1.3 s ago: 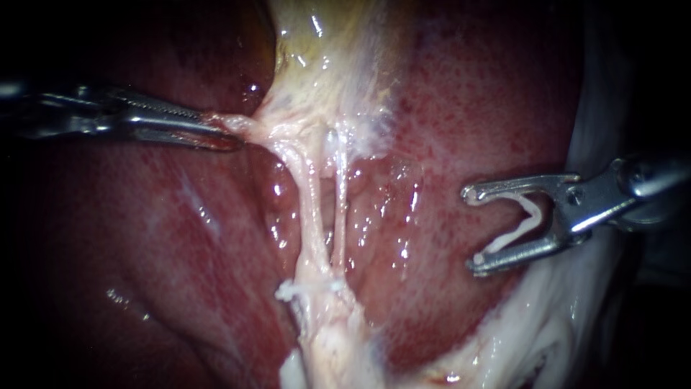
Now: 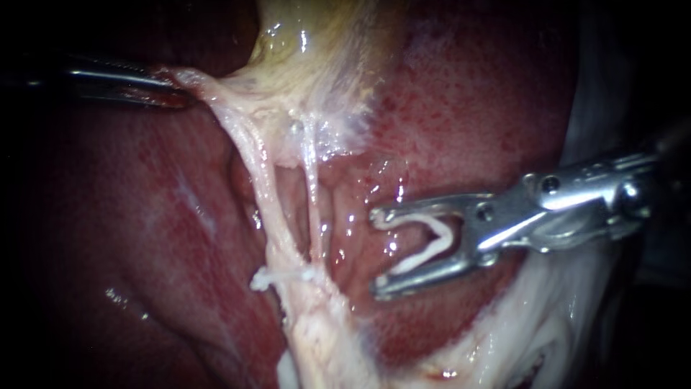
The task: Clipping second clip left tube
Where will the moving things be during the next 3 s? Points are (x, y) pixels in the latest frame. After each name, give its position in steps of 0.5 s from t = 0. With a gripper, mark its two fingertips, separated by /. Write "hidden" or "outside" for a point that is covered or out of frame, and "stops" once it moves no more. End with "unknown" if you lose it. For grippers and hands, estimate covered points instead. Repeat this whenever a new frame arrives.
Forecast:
white surgical clip: (418, 246) (362, 251) (321, 257) (303, 265) (284, 279) stops
right gripper: (373, 217)/(375, 290) (325, 226)/(319, 290) (289, 235)/(279, 292) (270, 245)/(262, 297) (248, 259)/(242, 312) (240, 269)/(236, 316) (239, 272)/(235, 314)

